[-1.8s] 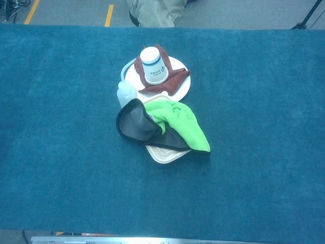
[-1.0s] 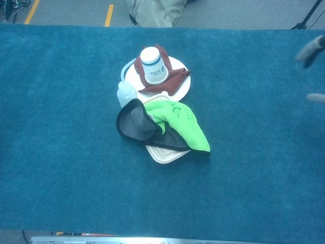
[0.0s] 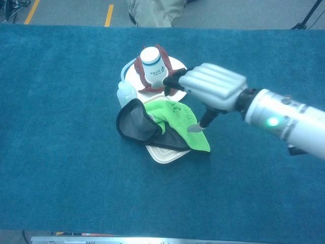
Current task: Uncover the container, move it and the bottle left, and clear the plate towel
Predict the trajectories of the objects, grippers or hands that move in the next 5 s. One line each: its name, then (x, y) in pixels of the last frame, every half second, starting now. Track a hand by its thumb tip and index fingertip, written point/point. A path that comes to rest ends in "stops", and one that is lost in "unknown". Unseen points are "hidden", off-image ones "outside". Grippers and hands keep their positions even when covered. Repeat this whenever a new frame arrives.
green and grey towel: (161, 126) (162, 128) (180, 114) (206, 105) (231, 105) (238, 105) stops
left robot hand: outside outside outside outside outside outside outside (62, 105)/(79, 70) (97, 106)/(106, 75) (116, 109)/(125, 77) (123, 109)/(133, 82)
right robot hand: (187, 130)/(152, 86) (171, 138)/(140, 104) (183, 115)/(165, 91) (206, 99)/(196, 83) (234, 98)/(225, 83) (250, 94)/(236, 70) (266, 77)/(249, 34) (282, 63)/(269, 10) (298, 65)/(287, 8) (308, 67)/(299, 10) (314, 69)/(306, 13)

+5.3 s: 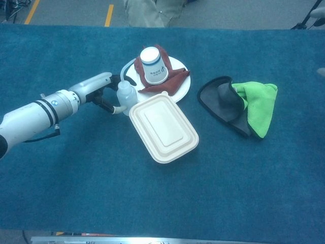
translucent squeeze bottle: (127, 95) (126, 93) (106, 82) (71, 80) (69, 85) (64, 84) stops
left robot hand: (126, 108)/(136, 84) (126, 105)/(130, 85) (106, 94)/(110, 74) (72, 92)/(75, 72) (66, 98)/(71, 75) (58, 95)/(64, 60) (43, 75)/(47, 34) (39, 78)/(51, 30) (63, 110)/(87, 72) (88, 133)/(122, 107) (105, 130)/(141, 110)
right robot hand: (318, 71)/(310, 15) (318, 71)/(311, 13) (319, 70)/(313, 13) (314, 73)/(309, 16) (316, 75)/(310, 17) (318, 73)/(312, 15) (317, 74)/(312, 17) (314, 76)/(308, 20) (315, 78)/(309, 22) (318, 79)/(311, 23) outside

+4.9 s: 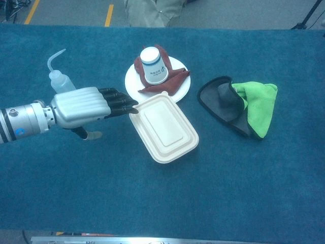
beige lidded food container: (164, 128) (164, 128) (164, 128) (164, 128) (163, 128) (159, 127) (125, 123) (108, 119) (103, 119) stops
left robot hand: (102, 134)/(138, 112) (119, 115)/(151, 99) (122, 115)/(155, 100) (105, 109)/(137, 91) (78, 105)/(110, 84) (68, 103)/(100, 81) (62, 102)/(94, 78) (59, 101)/(92, 76) (64, 102)/(97, 79) (86, 113)/(120, 94) (108, 129)/(140, 114)
right robot hand: outside outside (301, 96)/(283, 63) (267, 123)/(244, 97) (234, 154)/(207, 137) (216, 154)/(196, 141) (181, 151)/(154, 130) (160, 151)/(134, 129) (165, 139)/(138, 115) (216, 91)/(194, 60) (261, 58)/(244, 21)

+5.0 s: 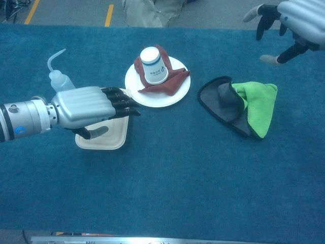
translucent squeeze bottle: (63, 84) (63, 84) (57, 82) (39, 85) (37, 87) stops
beige lidded food container: (104, 119) (104, 119) (83, 116) (79, 119) stops
left robot hand: (108, 129)/(140, 114) (115, 136)/(138, 126) (94, 133)/(110, 125) (91, 136)/(114, 122) (85, 133)/(108, 116) (58, 100)/(83, 79) (27, 84)/(51, 62) (12, 85)/(36, 60) (0, 87)/(14, 62) (0, 89)/(4, 64) outside
right robot hand: (261, 58)/(244, 21) (270, 62)/(255, 24) (271, 64)/(255, 26) (272, 67)/(256, 28) (275, 69)/(258, 31) (275, 73)/(256, 36) (257, 72)/(237, 30) (218, 69)/(196, 29) (188, 71)/(166, 34) (173, 71)/(153, 35) (160, 74)/(141, 40)

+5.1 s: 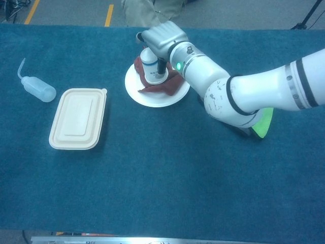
white paper cup with blue stripe: (154, 66) (155, 67) (161, 63) (183, 42) (219, 26) (230, 23) (226, 26) (224, 29) (224, 29) (226, 29) (229, 28)
left robot hand: outside outside outside (8, 94)/(25, 66) (50, 90)/(78, 59) (98, 88)/(123, 58) (122, 88)/(144, 61) (134, 89)/(153, 65) (142, 90)/(159, 68) (148, 89)/(162, 71) (151, 91)/(161, 79)
right robot hand: (158, 75)/(138, 42) (162, 74)/(146, 49) (169, 68)/(155, 44) (191, 50)/(182, 22) (226, 35)/(224, 2) (239, 32)/(238, 0) (236, 35)/(237, 0) (234, 39)/(235, 0) (233, 40)/(235, 0) (236, 40)/(237, 0) (237, 39)/(239, 0)

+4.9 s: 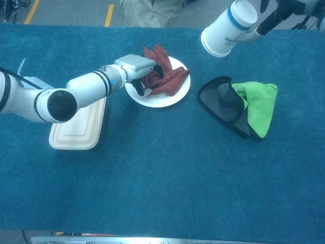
white paper cup with blue stripe: (229, 28) (229, 28) (227, 29) (221, 33) (206, 37) (185, 50) (170, 63) (160, 71) (156, 77) stops
dark red cloth: (161, 74) (153, 81) (145, 93) (138, 110) (127, 129) (129, 139) (132, 144) stops
left robot hand: (151, 90)/(162, 77) (151, 94)/(155, 87) (146, 99)/(150, 93) (137, 115)/(141, 109) (122, 126)/(128, 119) (116, 121)/(128, 112) (106, 108)/(122, 95) (93, 95)/(110, 80) (87, 86)/(104, 69) (79, 79)/(95, 59) (64, 73)/(81, 49)
right robot hand: (237, 39)/(239, 0) (238, 38)/(239, 0) (236, 39)/(237, 1) (231, 43)/(231, 5) (216, 46)/(213, 10) (194, 58)/(185, 27) (178, 69)/(167, 42) (170, 76)/(158, 47) (166, 70)/(148, 31) (171, 72)/(142, 23) (180, 95)/(143, 46)

